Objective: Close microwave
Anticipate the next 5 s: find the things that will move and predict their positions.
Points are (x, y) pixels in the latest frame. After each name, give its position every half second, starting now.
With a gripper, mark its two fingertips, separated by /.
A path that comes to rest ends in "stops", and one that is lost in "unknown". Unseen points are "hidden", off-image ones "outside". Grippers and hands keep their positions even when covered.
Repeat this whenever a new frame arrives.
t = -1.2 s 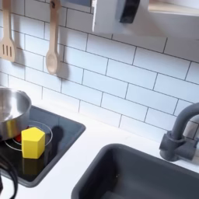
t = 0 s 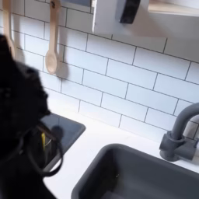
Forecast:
white microwave door: (146, 18) (146, 18) (146, 18) (146, 18) (146, 18) (146, 18) (146, 16) (148, 15) (150, 13) (152, 11) (154, 10)
black robot gripper: outside (21, 197)/(73, 197) (44, 189)/(95, 197) (72, 178)/(123, 197) (90, 172)/(140, 195) (102, 165)/(150, 187) (96, 150)/(143, 167) (90, 136)/(135, 148) (89, 124)/(133, 134) (92, 116)/(134, 123) (95, 111)/(135, 116)

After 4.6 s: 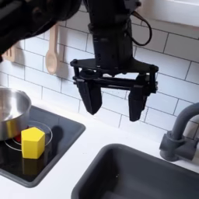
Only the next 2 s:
white microwave door: (152, 11) (154, 9) (156, 8) (158, 8) (159, 7)
black robot gripper: (93, 114)/(134, 121) (96, 110)/(136, 115) (97, 106)/(136, 109) (100, 104)/(138, 108) (102, 101)/(140, 104)

